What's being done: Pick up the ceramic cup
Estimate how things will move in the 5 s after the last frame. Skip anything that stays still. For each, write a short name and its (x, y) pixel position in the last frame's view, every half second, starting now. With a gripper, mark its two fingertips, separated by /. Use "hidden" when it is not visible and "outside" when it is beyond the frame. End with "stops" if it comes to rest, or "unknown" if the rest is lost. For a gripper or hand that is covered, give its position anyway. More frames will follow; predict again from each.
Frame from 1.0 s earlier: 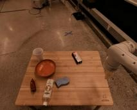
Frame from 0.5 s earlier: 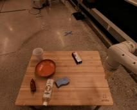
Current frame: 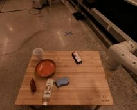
robot's right gripper: (104, 78)/(100, 65) (104, 78)/(100, 65) (104, 78)/(100, 65) (104, 78)/(100, 65) (97, 74)/(93, 62) (77, 68)/(72, 58) (65, 63)/(60, 54) (56, 57)/(50, 48) (48, 57)/(41, 49) (43, 58)/(36, 49) (40, 59)/(33, 51)

